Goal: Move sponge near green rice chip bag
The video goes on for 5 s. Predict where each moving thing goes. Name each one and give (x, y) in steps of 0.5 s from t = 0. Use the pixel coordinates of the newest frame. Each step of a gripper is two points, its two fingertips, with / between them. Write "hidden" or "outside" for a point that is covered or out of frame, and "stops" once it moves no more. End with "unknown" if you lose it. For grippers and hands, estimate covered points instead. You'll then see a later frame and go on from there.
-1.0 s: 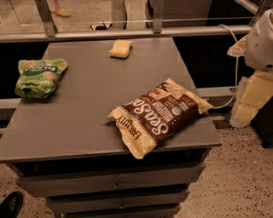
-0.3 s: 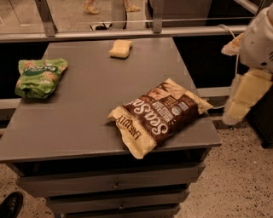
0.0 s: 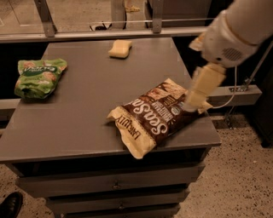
yellow sponge: (121, 49) (121, 49) (121, 49) (121, 49) (121, 49) (121, 49) (121, 49) (121, 49) (121, 49) (119, 49) (115, 48)
robot gripper with yellow fingers: (188, 109)/(190, 46) (158, 95)/(167, 38) (138, 87)/(152, 33) (118, 79)/(136, 33) (107, 70)/(127, 31) (102, 61)/(123, 30) (96, 54)/(118, 28) (100, 58)/(120, 33) (104, 62)/(124, 37) (107, 62)/(123, 41) (116, 55)/(119, 48)

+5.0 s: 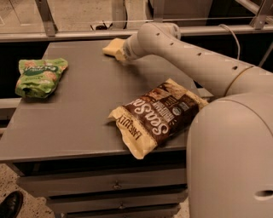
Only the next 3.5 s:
yellow sponge: (115, 48) (109, 37) (101, 34) (87, 49) (77, 65) (73, 72) (71, 74) (77, 72)
robot gripper with yellow fingers: (116, 55)/(119, 48) (111, 43)/(113, 37) (104, 41)/(106, 36) (92, 55)/(93, 50) (83, 71)/(83, 65) (81, 77)/(80, 70) (82, 82)/(78, 68) (88, 88)/(88, 62)

